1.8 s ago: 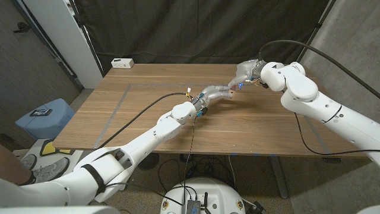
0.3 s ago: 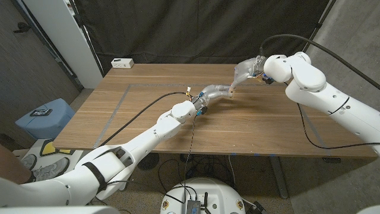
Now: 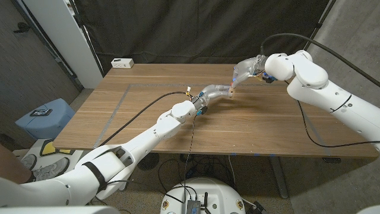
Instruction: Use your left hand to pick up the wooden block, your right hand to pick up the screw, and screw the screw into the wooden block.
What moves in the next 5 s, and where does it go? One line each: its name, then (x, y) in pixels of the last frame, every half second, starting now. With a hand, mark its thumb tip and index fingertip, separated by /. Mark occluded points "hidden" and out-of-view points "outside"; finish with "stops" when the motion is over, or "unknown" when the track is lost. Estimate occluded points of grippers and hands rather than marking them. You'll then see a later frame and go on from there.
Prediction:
right robot hand: (234, 80)/(233, 88) (232, 81)/(234, 88) (232, 81)/(235, 88) (232, 82)/(235, 88) (232, 83)/(235, 88) (233, 83)/(235, 89) (235, 83)/(236, 89) (236, 84)/(236, 90) (237, 85)/(233, 90) stops

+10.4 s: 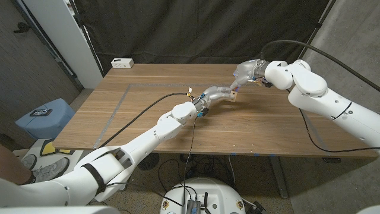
wooden block with holes: (233, 96) (234, 96) (234, 96) (234, 95) (233, 93) (232, 91) (232, 89) (232, 87) stops
red screw: (235, 89) (235, 89) (235, 88) (235, 88) (234, 86) (233, 84) (233, 82) (234, 79) stops
left robot hand: (230, 93)/(232, 90) (231, 93)/(232, 90) (231, 93)/(233, 90) (231, 93)/(233, 90) (230, 91)/(232, 88) (229, 89)/(230, 87) (229, 87)/(230, 85) (229, 86)/(231, 82) stops
right robot hand: (238, 87)/(231, 89) (239, 86)/(229, 87) (240, 86)/(228, 85) (242, 84)/(229, 84) (244, 81)/(232, 79) (247, 77)/(236, 73) (249, 75)/(241, 70) (251, 73)/(245, 68) (253, 72)/(249, 66) (252, 71)/(251, 66) (252, 71)/(253, 66)

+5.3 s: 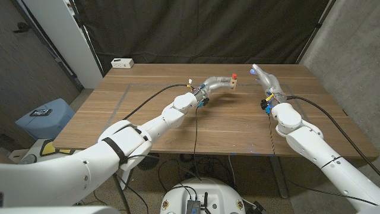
right robot hand: (251, 71)/(254, 65) (249, 72)/(253, 67) (246, 73)/(251, 69) (242, 74)/(247, 70) (239, 75)/(244, 70) (237, 75)/(242, 71) (236, 75)/(241, 71) stops

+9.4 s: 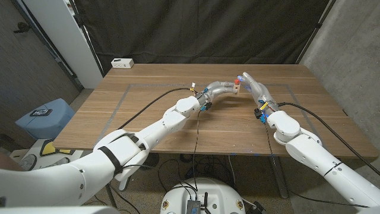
right robot hand: (239, 77)/(244, 74) (239, 78)/(244, 74) (239, 78)/(244, 75) (239, 78)/(244, 75) (239, 79)/(244, 76) (240, 80)/(245, 77) (239, 80)/(244, 78) (238, 82)/(243, 79) (236, 82)/(242, 79) (234, 84)/(240, 81) (233, 86)/(239, 81)

